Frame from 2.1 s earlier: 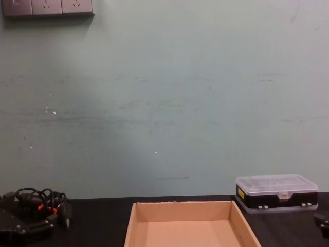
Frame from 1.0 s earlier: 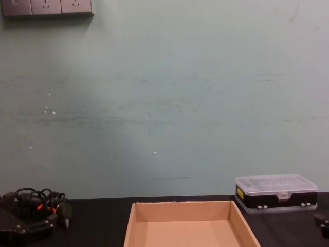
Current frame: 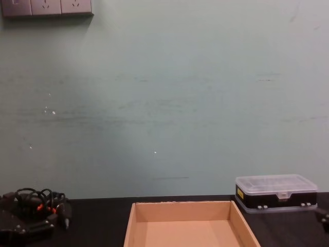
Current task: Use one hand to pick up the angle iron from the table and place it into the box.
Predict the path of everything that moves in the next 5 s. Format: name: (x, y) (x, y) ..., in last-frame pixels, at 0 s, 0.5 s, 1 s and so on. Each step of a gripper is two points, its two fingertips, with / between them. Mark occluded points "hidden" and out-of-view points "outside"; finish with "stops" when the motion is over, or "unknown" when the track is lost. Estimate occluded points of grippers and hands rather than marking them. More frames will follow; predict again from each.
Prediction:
silver angle iron bracket: hidden hidden hidden hidden hidden hidden hidden hidden hidden (268, 234) (246, 194)
robot's right gripper: (319, 215)/outside (328, 184)/outside (323, 207)/outside outside outside outside outside outside outside outside (244, 178)/(247, 176)

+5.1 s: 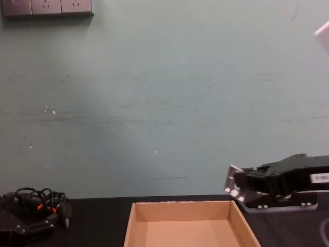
silver angle iron bracket: (241, 184) (232, 206) (224, 227) (218, 244) stops
robot's right gripper: (238, 179)/(240, 177) (211, 204)/(214, 202) (210, 231)/(212, 229) (212, 239)/(218, 234) (216, 207)/(236, 193) (236, 220)/(264, 191) outside outside outside outside outside

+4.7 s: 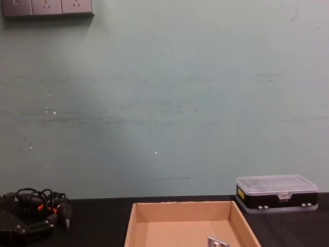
silver angle iron bracket: hidden hidden hidden hidden hidden (211, 219) (194, 225) (181, 236) (182, 244) hidden (189, 246)
robot's right gripper: outside outside outside outside outside (218, 216)/(231, 203) (185, 219)/(198, 207) (173, 231)/(186, 220) (172, 241)/(185, 230) (167, 246)/(191, 226) (168, 235)/(196, 212)

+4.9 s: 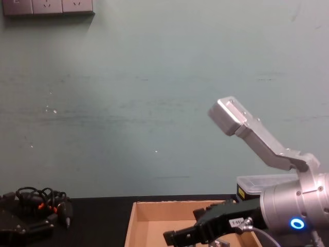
robot's right gripper: (167, 240)/(195, 217) (181, 219)/(206, 190) outside/(220, 234) outside outside outside outside outside outside outside (220, 180)/(223, 177)

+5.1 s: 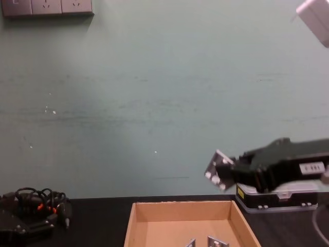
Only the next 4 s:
silver angle iron bracket: (222, 171) (217, 185) (211, 200) (207, 216) (207, 230) (208, 233) stops
robot's right gripper: (220, 171)/(223, 168) (215, 171)/(218, 169) (207, 199)/(210, 197) (201, 216)/(204, 214) (199, 224)/(204, 220) (192, 222)/(208, 209) (194, 212)/(220, 192) (238, 198)/(268, 173) (275, 205)/(309, 180)

